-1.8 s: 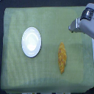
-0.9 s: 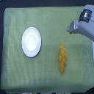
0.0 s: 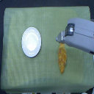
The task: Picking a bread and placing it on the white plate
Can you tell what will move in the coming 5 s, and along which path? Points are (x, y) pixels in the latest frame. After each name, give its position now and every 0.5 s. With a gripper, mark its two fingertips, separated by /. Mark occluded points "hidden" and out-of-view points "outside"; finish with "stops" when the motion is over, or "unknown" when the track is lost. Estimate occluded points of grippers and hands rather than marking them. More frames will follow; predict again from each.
golden bread loaf: (62, 58) (62, 58) (62, 58) (62, 58) (62, 58) (63, 58) (64, 58) (64, 57) (64, 53) (63, 46) (59, 39)
robot gripper: (60, 43)/(72, 44) (57, 47)/(69, 48) (56, 50)/(67, 51) (56, 54)/(68, 54) (57, 56)/(69, 57) (59, 57)/(69, 58) (60, 57)/(69, 58) (61, 56)/(68, 57) (61, 51)/(67, 52) (61, 44)/(67, 45) (57, 37)/(63, 38)

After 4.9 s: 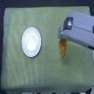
golden bread loaf: (63, 41) (47, 32) (34, 34) (29, 38) (29, 38) (30, 38) (31, 38) (32, 37) stops
robot gripper: (60, 38)/(66, 40) (44, 29)/(50, 30) (32, 31)/(38, 32) (26, 35)/(33, 36) (26, 36)/(33, 36) (27, 36)/(34, 36) (26, 36)/(35, 36) (25, 35)/(37, 36) (25, 33)/(37, 34) (27, 30)/(40, 31) (31, 28)/(43, 29)

